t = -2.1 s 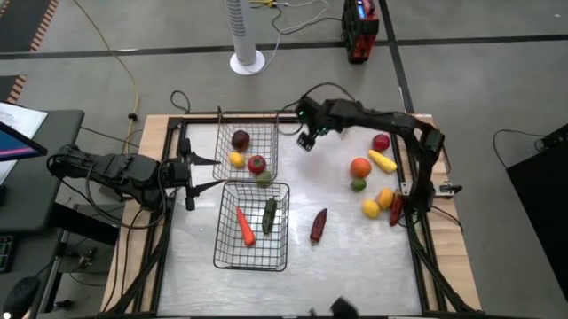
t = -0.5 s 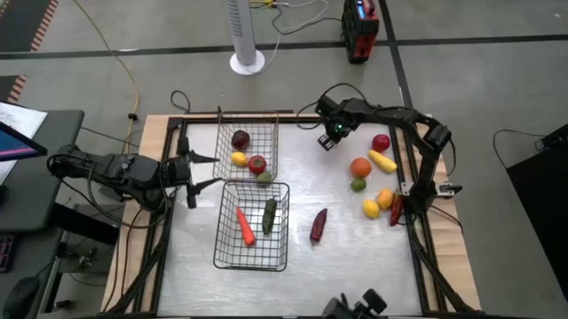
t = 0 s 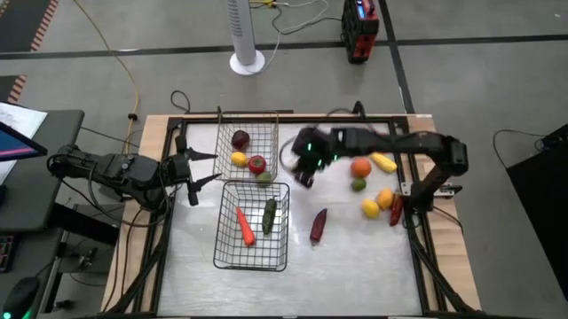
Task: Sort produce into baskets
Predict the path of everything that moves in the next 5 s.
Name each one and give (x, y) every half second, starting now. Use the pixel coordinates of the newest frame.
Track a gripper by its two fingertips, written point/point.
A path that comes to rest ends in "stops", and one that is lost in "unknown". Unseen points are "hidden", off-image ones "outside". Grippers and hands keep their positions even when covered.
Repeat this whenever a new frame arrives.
white garlic bulb: hidden (276, 203) (257, 228) (255, 222) stops
dark red pepper: (319, 226) (319, 226) (319, 226) (319, 226) hidden hidden (270, 219) (256, 232) (253, 243) stops
robot's right gripper: (293, 171)/(296, 165) (278, 207)/(279, 195) (309, 215)/(309, 197) (317, 234)/(312, 216) (322, 241)/(311, 225) (321, 234)/(315, 226) (281, 213)/(277, 200) (258, 221)/(255, 202) (303, 203)/(304, 184) (342, 205)/(346, 189) (356, 199)/(361, 184)

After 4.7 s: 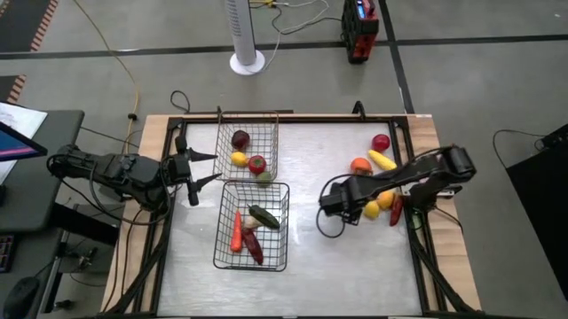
green lime: hidden hidden hidden hidden (284, 153) (259, 151) (261, 161) (263, 170) (264, 176) stops
round orange: (360, 167) (360, 167) hidden hidden hidden (360, 167) (360, 167) (360, 167) (361, 167) (344, 161) (300, 149)
robot's right gripper: (354, 203)/(359, 187) (355, 197)/(358, 181) (357, 194)/(359, 179) (337, 186)/(340, 175) (274, 154)/(280, 140) (254, 158)/(258, 144) (286, 152)/(292, 136) (342, 160)/(351, 147) (354, 174)/(366, 159) (353, 172)/(363, 160) (293, 149)/(301, 134)

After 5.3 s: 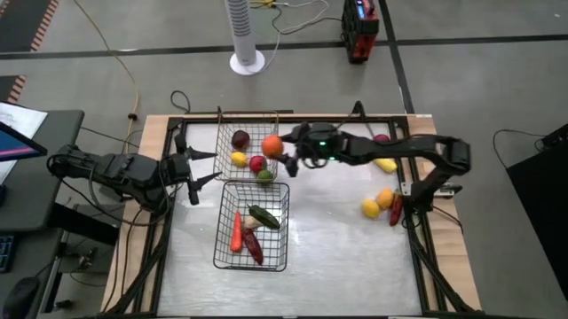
round orange: (272, 146) (250, 157) (245, 163) (239, 170) stops
red apple: (381, 143) hidden hidden (381, 143) (379, 144) (371, 146) (292, 144) (263, 157) (261, 144) (260, 138) (260, 138)
robot's right gripper: (271, 154)/(278, 139) (274, 158)/(280, 139) (347, 156)/(359, 140) (370, 144)/(387, 132) (371, 147)/(387, 139) (364, 149)/(378, 142) (288, 148)/(296, 136) (260, 161)/(268, 142) (320, 162)/(329, 144) (368, 175)/(377, 158) (376, 165)/(381, 153)

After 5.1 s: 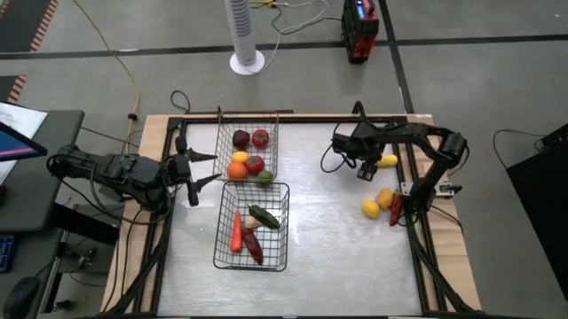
yellow corn cob: (382, 161) (382, 162) (375, 162) (371, 161) (376, 162) (380, 163) hidden (272, 205) (255, 230) stops
robot's right gripper: (377, 165)/(381, 154) (378, 166)/(379, 163) (364, 159)/(364, 159) (357, 163)/(360, 153) (363, 165)/(364, 157) (363, 163)/(363, 160) (306, 164)/(307, 161) (260, 204)/(260, 197) (304, 208)/(306, 192) (357, 209)/(362, 194) (367, 214)/(374, 201)

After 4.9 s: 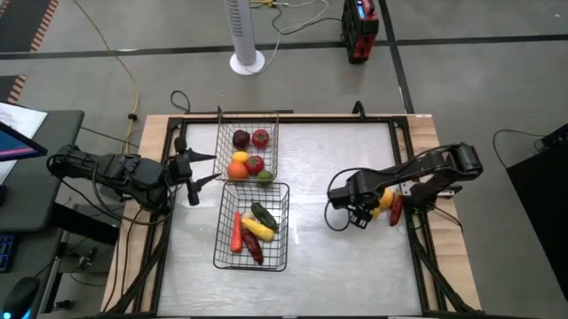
yellow lemon: (373, 209) (379, 212) (349, 207) (288, 169) (271, 158) (267, 154) stops
yellow-orange mango: (385, 198) (386, 197) (386, 196) (386, 196) (386, 196) (386, 196) (386, 196) (385, 196) (379, 194) (361, 185) (302, 164)
robot's right gripper: (368, 213)/(375, 199) (373, 215)/(380, 203) (345, 210)/(350, 201) (274, 173)/(278, 162) (262, 166)/(266, 152) (322, 179)/(327, 163) (374, 204)/(382, 190) (380, 203)/(391, 192) (376, 202)/(387, 191) (368, 192)/(376, 182) (279, 173)/(286, 161)

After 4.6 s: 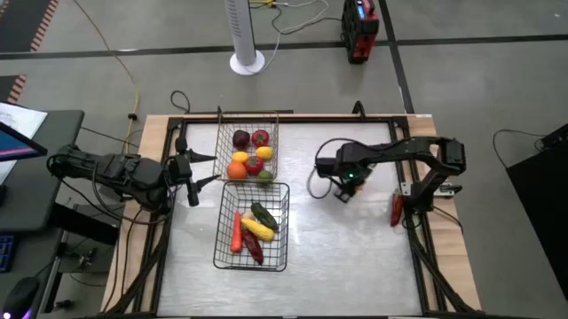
green lime: (264, 176) (264, 176) (260, 176) (251, 176) stops
yellow-orange mango: (357, 183) (289, 160) (255, 157) (239, 152) (232, 149) stops
red chili pepper: (396, 209) (396, 209) (396, 209) (396, 209) (396, 209) (396, 209) (396, 209) (379, 208) (336, 207) (323, 208) (325, 209)
robot's right gripper: (356, 190)/(364, 180) (268, 167)/(275, 154) (255, 166)/(261, 150) (337, 183)/(346, 166) (379, 213)/(390, 199) (392, 213)/(399, 198) (397, 217)/(402, 201) (403, 215)/(405, 198) (351, 208)/(356, 193) (319, 203)/(330, 191) (315, 211)/(324, 199)

